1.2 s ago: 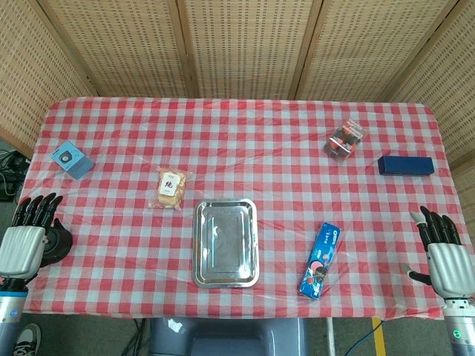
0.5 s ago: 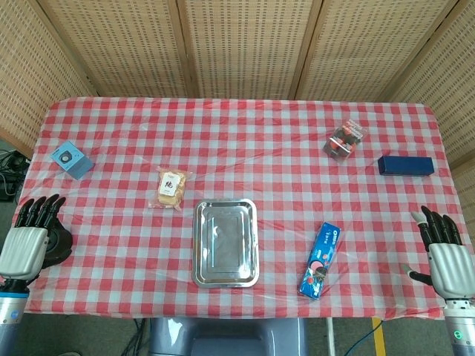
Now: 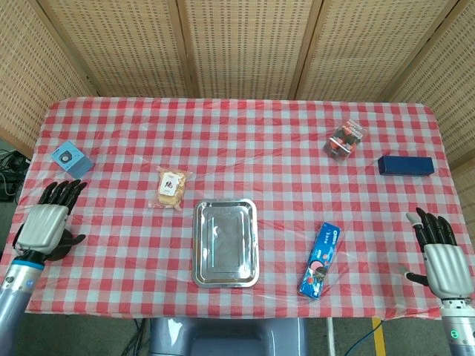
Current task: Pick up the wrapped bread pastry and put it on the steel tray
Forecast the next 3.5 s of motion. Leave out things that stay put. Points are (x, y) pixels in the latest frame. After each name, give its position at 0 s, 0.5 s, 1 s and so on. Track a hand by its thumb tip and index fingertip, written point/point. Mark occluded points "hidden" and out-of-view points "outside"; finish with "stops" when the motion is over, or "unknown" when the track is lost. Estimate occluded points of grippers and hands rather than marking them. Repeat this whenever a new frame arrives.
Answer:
wrapped bread pastry: (171, 188) (171, 188) (171, 188) (171, 190) (172, 187) (198, 206) (220, 232) (227, 245)
left hand: (84, 237)/(86, 183) (121, 208)/(132, 160) (151, 203)/(167, 159) (161, 210)/(180, 170) (165, 204)/(182, 170) (188, 219)/(209, 187) (208, 242)/(232, 212) (213, 255)/(242, 219)
right hand: (400, 268)/(408, 214) (400, 267)/(407, 214) (404, 266)/(413, 211) (409, 263)/(420, 209) (410, 260)/(424, 207) (413, 260)/(431, 206) (418, 259)/(440, 205) (420, 258)/(443, 204)

